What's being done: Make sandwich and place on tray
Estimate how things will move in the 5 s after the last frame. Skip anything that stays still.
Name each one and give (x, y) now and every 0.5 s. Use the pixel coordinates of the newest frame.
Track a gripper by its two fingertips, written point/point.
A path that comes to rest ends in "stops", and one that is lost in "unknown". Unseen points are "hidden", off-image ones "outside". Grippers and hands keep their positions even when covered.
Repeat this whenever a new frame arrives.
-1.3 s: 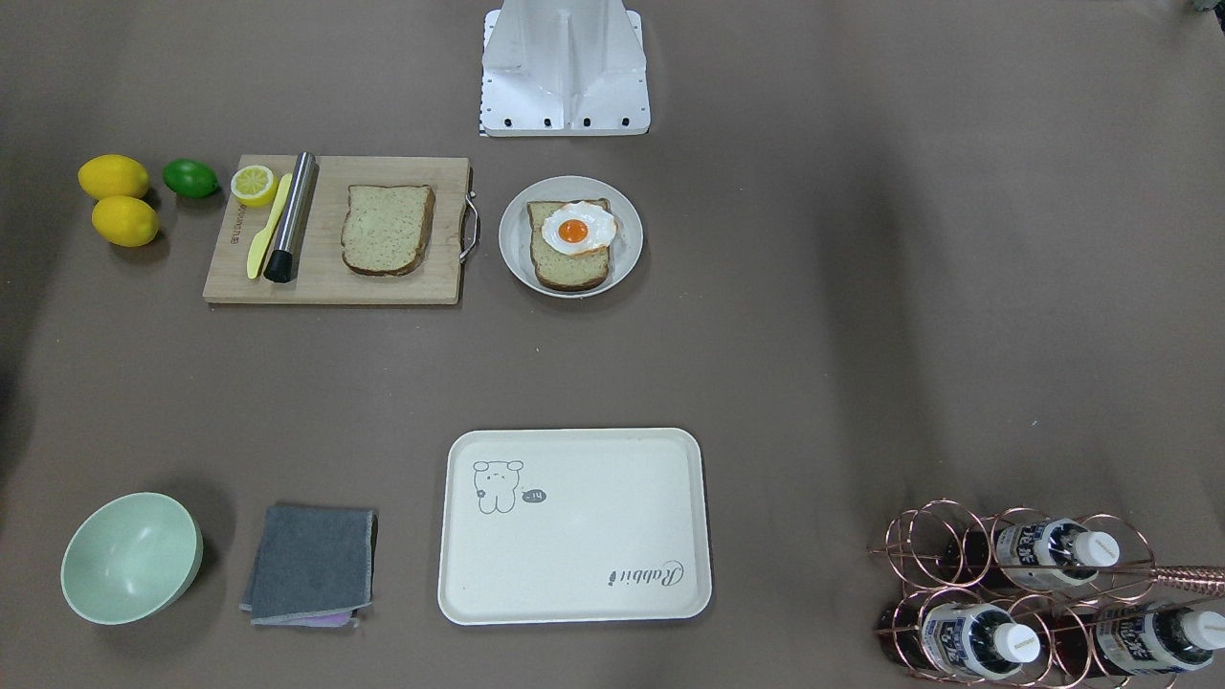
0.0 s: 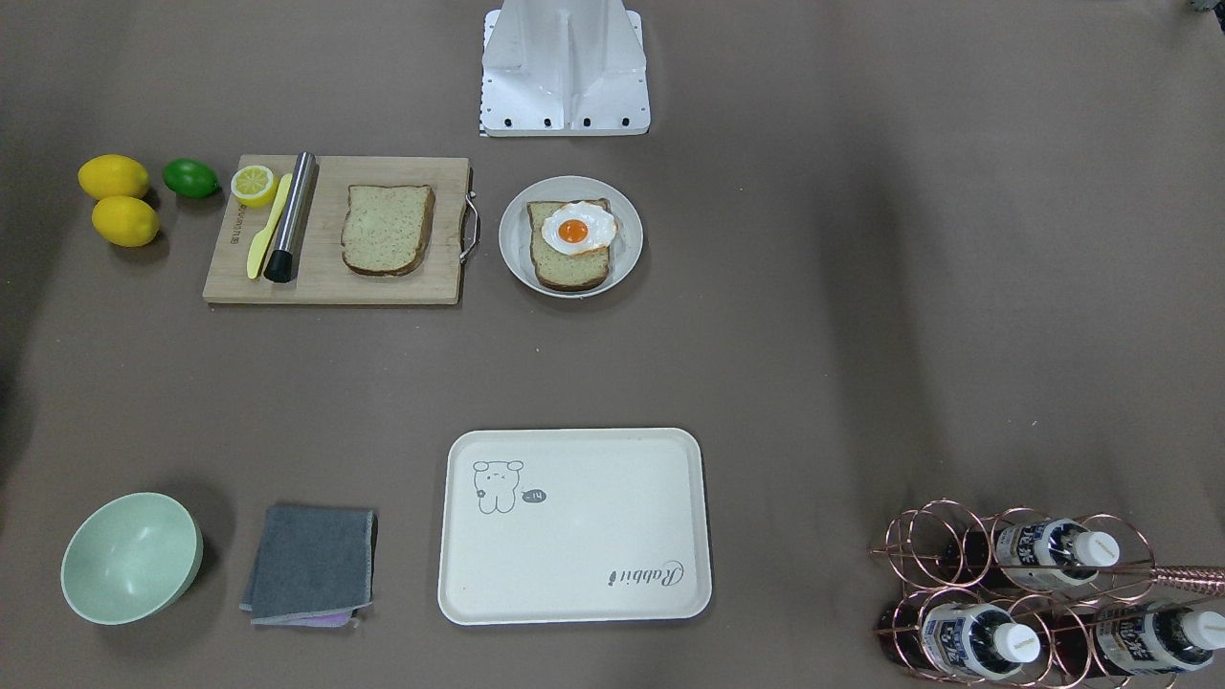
robot's left gripper: outside outside outside outside outside outside outside outside/(1170, 264) (1102, 291)/(1044, 284) (1051, 302)/(991, 297) (1031, 307)/(971, 303)
robot's right gripper: outside outside outside outside outside outside outside outside outside (191, 277)/(123, 294) (328, 238)/(266, 256)

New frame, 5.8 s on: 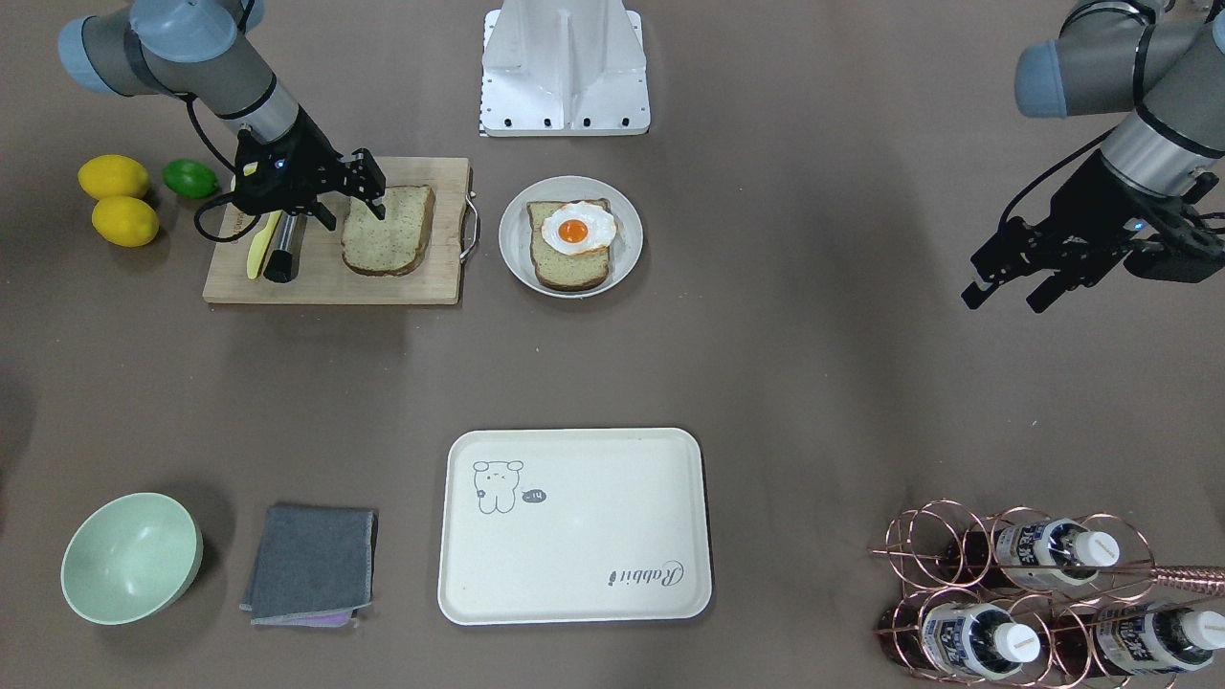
plain bread slice: (387, 230) (386, 228) (385, 226) (400, 220) (426, 212) (451, 203) (511, 213) (564, 223) (573, 227) stops
robot's right gripper: (382, 215)/(329, 227) (380, 212)/(336, 221) (379, 213)/(340, 220) (367, 216)/(361, 217) (378, 196)/(372, 198) (430, 190)/(426, 191) (497, 193)/(493, 194) (537, 207)/(533, 208) (545, 213)/(541, 215) (555, 211)/(534, 218) (564, 211)/(507, 228)

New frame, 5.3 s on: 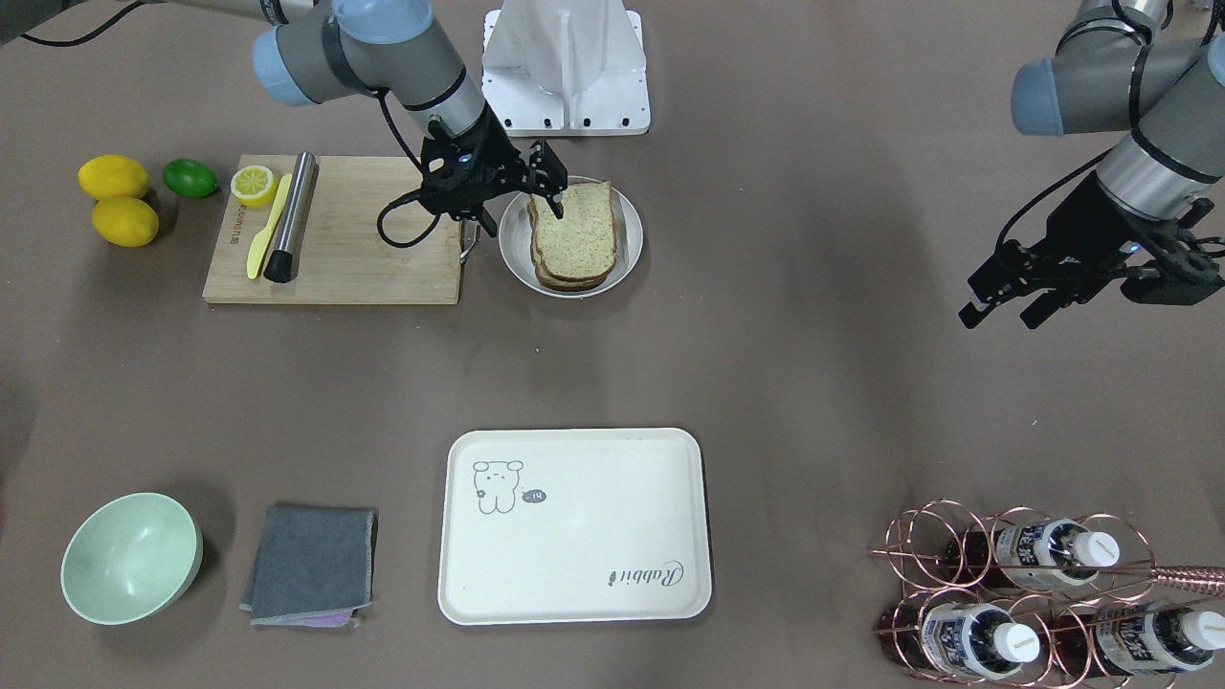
robot's left gripper: (986, 319)/(932, 318) (856, 309)/(801, 307) (814, 301)/(759, 298) (788, 287)/(734, 285) (733, 262)/(681, 258) (686, 246)/(642, 240) (659, 233)/(623, 227) (648, 229)/(623, 224) (647, 230)/(624, 226) (645, 233)/(627, 230) (630, 229)/(629, 229)
robot's right gripper: (531, 224)/(467, 237) (461, 234)/(394, 241) (414, 254)/(348, 255) (395, 258)/(329, 258) (392, 259)/(326, 259) (385, 264)/(318, 263) (380, 265)/(314, 264) (375, 266)/(309, 265) stops

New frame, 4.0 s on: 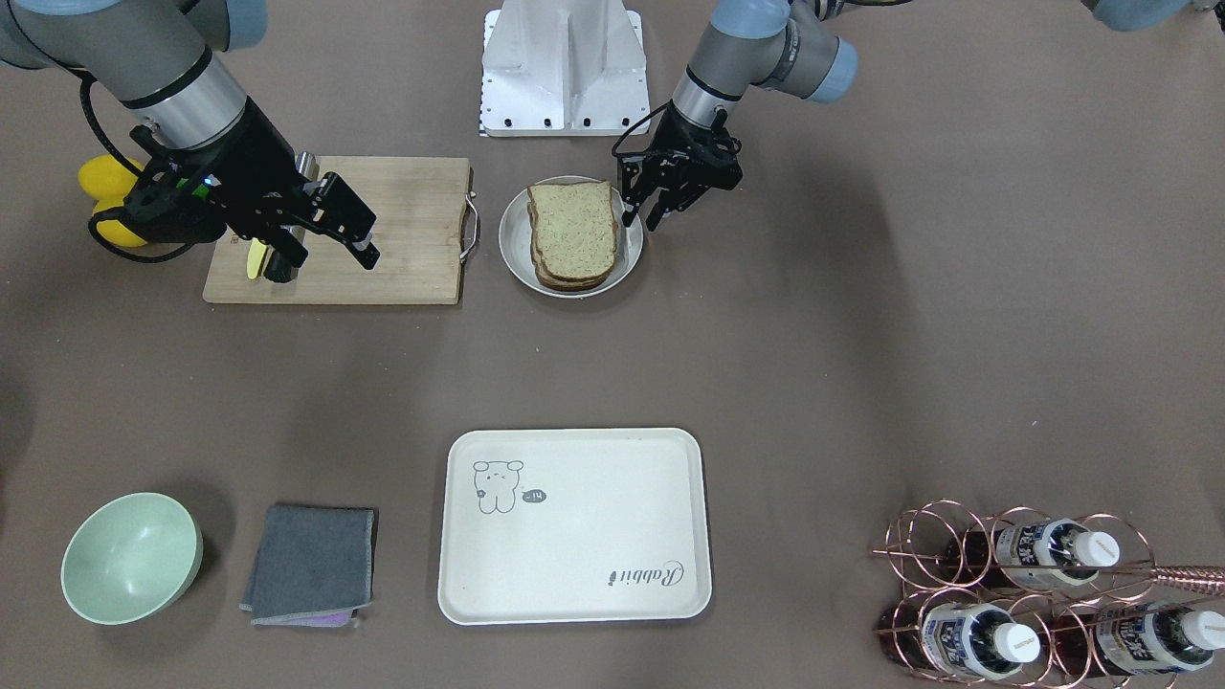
plain bread slice: (572, 232) (570, 228) (567, 224) (573, 259) (579, 305) (571, 396) (563, 487) (563, 513) (566, 519) (572, 521) (579, 522)
round white plate: (570, 237) (568, 234) (565, 230) (572, 264) (577, 309) (568, 400) (559, 491) (559, 516) (562, 521) (568, 523) (575, 524)
bread slice with egg: (570, 243) (568, 239) (565, 236) (571, 270) (575, 315) (566, 404) (557, 494) (557, 518) (560, 523) (566, 525) (573, 526)
robot's left gripper: (647, 230)/(624, 226) (645, 233)/(627, 230) (630, 229)/(629, 229) (644, 242)/(642, 242) (646, 289)/(644, 289) (619, 368)/(618, 369) (618, 451)/(617, 452) (643, 484)/(642, 485) (637, 481)/(636, 481) (630, 471)/(629, 472) (643, 478)/(642, 478)

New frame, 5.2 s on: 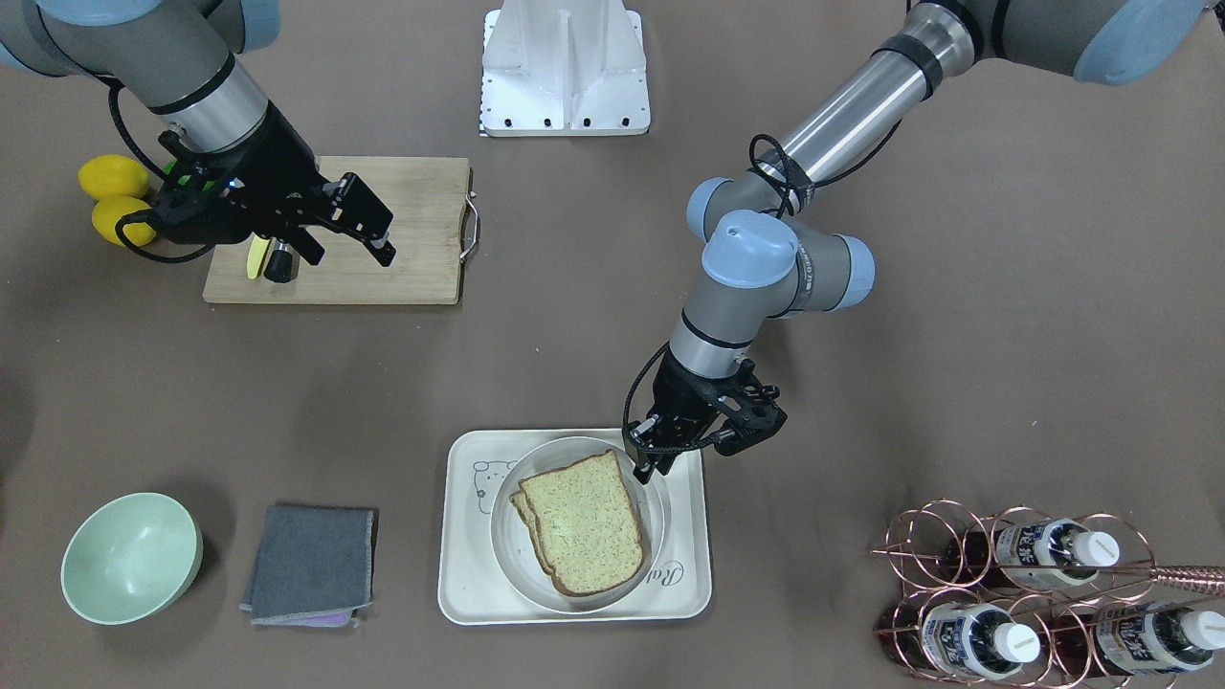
robot's left gripper: (651, 475)/(647, 477) (685, 447)/(633, 466) (746, 399)/(695, 419) (837, 351)/(784, 364) (1018, 319)/(951, 326) outside/(1154, 294) outside outside outside outside outside
robot's right gripper: (391, 260)/(325, 260) (384, 261)/(319, 261) (352, 271)/(286, 268) (247, 300)/(166, 295) (75, 297)/outside outside outside outside stops

